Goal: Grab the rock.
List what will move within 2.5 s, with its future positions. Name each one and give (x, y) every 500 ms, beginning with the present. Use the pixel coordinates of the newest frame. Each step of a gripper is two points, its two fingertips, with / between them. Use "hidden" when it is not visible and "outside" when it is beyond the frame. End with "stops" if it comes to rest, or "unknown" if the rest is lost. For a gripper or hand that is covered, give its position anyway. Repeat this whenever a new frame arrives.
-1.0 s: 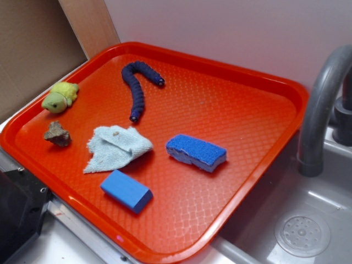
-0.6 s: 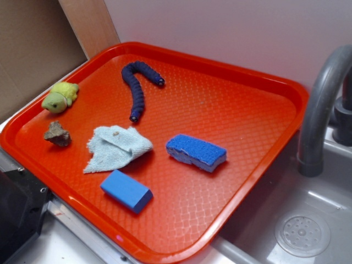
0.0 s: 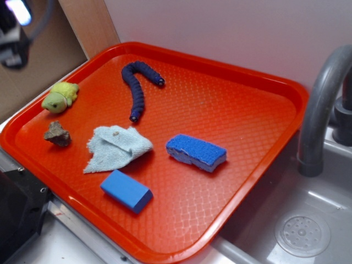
brown rock: (57, 134) (57, 134) (57, 134) (58, 134) (61, 131) (77, 85)
robot's right gripper: (33, 18)/(30, 52) (64, 72)/(34, 100) (75, 100)/(48, 128) (71, 121)/(47, 146) (73, 125)/(59, 147) (86, 75)/(93, 99)

